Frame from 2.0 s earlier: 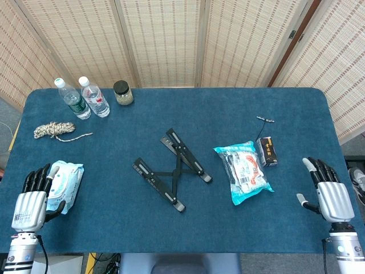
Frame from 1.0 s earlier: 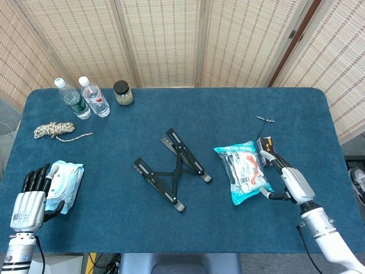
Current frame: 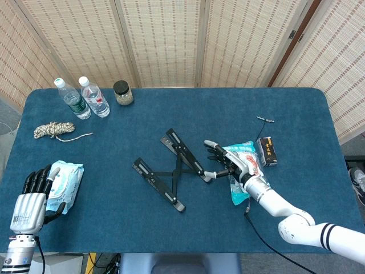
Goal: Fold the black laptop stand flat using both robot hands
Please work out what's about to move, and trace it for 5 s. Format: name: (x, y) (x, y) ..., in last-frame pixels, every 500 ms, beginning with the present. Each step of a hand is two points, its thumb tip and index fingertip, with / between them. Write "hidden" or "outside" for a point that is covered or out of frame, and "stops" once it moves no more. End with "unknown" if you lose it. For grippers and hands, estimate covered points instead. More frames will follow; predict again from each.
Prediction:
black folding laptop stand: (173, 171) (172, 171) (168, 177) (164, 188) (167, 189) (167, 189) (167, 191) (167, 194) (169, 196) stops
right robot hand: (205, 173)/(205, 142) (192, 170)/(194, 142) (184, 177)/(186, 150) (185, 190)/(187, 162) (193, 180)/(197, 151) (184, 169)/(187, 141) (181, 174)/(182, 145) (184, 183)/(182, 151) (191, 201)/(183, 164) (194, 211)/(183, 172) (193, 214)/(181, 176)

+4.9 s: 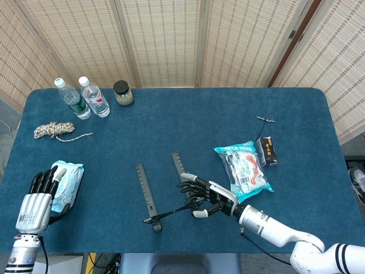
left robot hand: (69, 204)/(66, 169) (69, 204)/(65, 169) (70, 203)/(67, 168) (83, 204)/(86, 170) (104, 216)/(117, 185) (115, 229)/(133, 201) (123, 235)/(144, 207) (129, 242)/(152, 215) (131, 245)/(155, 219) (122, 233)/(141, 203) (95, 217)/(103, 182)
right robot hand: (193, 213)/(181, 175) (193, 216)/(182, 179) (195, 216)/(184, 182) (201, 205)/(190, 169) (210, 183)/(203, 143) (210, 184)/(204, 146) (214, 184)/(208, 147) (216, 186)/(210, 149) (218, 186)/(213, 150) (214, 192)/(208, 152) (213, 201)/(202, 163)

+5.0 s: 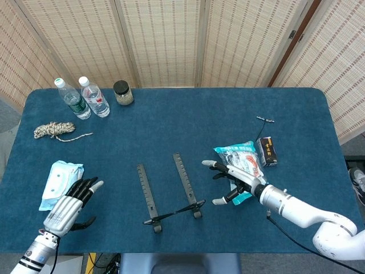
black folding laptop stand: (170, 198) (170, 198) (169, 196) (168, 193) (168, 191) (168, 191) (168, 191) (168, 191) (167, 191) (164, 189) (160, 188)
left robot hand: (95, 217)/(103, 182) (91, 216)/(96, 181) (85, 212)/(91, 177) (86, 205)/(94, 171) (102, 195)/(114, 163) (120, 189)/(132, 159) (128, 189)/(139, 159) (130, 190)/(140, 160) (133, 191)/(142, 161) (136, 192)/(144, 162) (137, 192)/(146, 162)
right robot hand: (213, 201)/(202, 163) (210, 204)/(198, 166) (200, 188)/(195, 148) (196, 181)/(189, 142) (201, 193)/(180, 158) (205, 203)/(178, 176) (205, 204)/(180, 178) (200, 202)/(176, 176) (195, 201)/(172, 175) (191, 201)/(168, 176) (185, 201)/(162, 177)

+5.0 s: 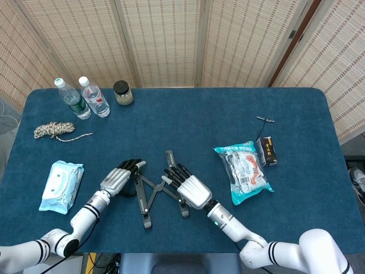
black folding laptop stand: (160, 188) (160, 187) (159, 186) (157, 184) (157, 184) (157, 184) (157, 184) (156, 184) (155, 184) (153, 183) (151, 182)
left robot hand: (137, 192)/(146, 162) (141, 192)/(150, 163) (144, 193)/(155, 165) (141, 193)/(152, 164) (122, 190)/(130, 159) (106, 191)/(110, 159) (102, 191)/(104, 159) stops
right robot hand: (185, 201)/(162, 177) (181, 201)/(158, 177) (177, 201)/(153, 176) (174, 201)/(149, 176) (177, 201)/(148, 180) (179, 201)/(144, 187) (178, 197)/(142, 189) (172, 199)/(137, 193) (170, 198)/(136, 193) (163, 198)/(131, 193) (160, 197)/(129, 190)

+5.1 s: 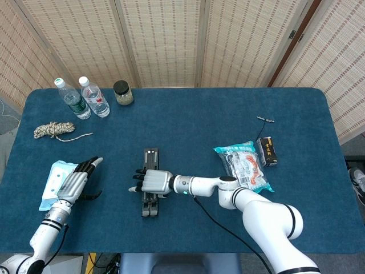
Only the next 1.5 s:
left robot hand: (102, 191)/(103, 159) (99, 185)/(100, 152) (80, 183)/(77, 149) (67, 190)/(61, 155)
right robot hand: (160, 196)/(129, 190) (167, 186)/(136, 172) (232, 179)/(212, 148) (274, 183)/(268, 144)

